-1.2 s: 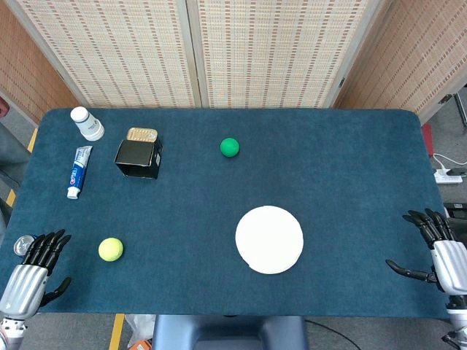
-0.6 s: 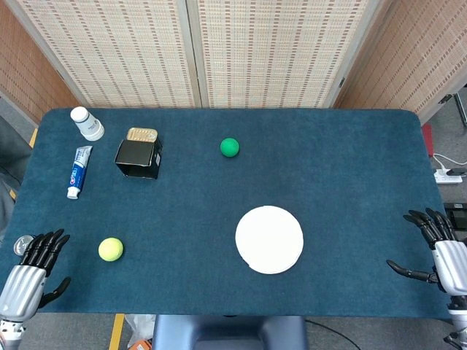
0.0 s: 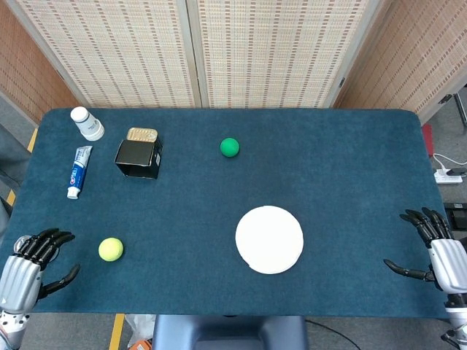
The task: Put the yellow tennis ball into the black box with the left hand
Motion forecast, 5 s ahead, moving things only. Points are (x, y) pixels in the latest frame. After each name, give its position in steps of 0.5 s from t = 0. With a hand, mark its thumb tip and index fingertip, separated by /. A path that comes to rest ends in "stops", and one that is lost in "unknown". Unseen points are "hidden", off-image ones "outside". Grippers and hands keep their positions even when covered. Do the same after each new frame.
yellow tennis ball: (111, 249) (111, 249) (111, 249) (111, 249) (111, 249) (113, 244) (116, 232) (118, 220) (120, 211) (129, 191) (142, 162)
left robot hand: (79, 265)/(74, 236) (72, 261)/(61, 263) (74, 286)/(66, 290) (104, 287)/(97, 291) (112, 275)/(104, 280) (121, 263)/(113, 268) (131, 250)/(123, 255) (128, 239)/(121, 244) (128, 228)/(121, 233) (139, 218)/(134, 209) (153, 209)/(151, 176)
right robot hand: (384, 260)/(400, 215) (382, 261)/(398, 216) (384, 261)/(399, 216) (384, 261)/(399, 216) (385, 260)/(400, 216) (384, 262)/(400, 216) (381, 261)/(397, 216) (380, 259)/(396, 215) (378, 259)/(393, 215) stops

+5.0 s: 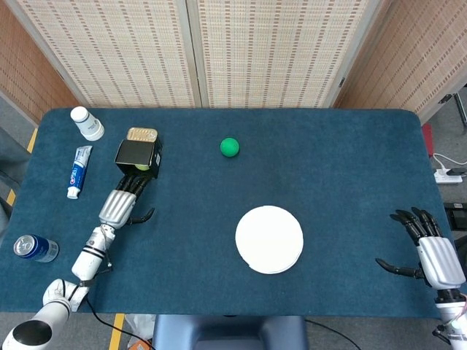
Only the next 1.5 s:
left robot hand: (153, 209)/(151, 176) (153, 213)/(151, 182) (140, 224)/(137, 193) (91, 262)/(81, 227)

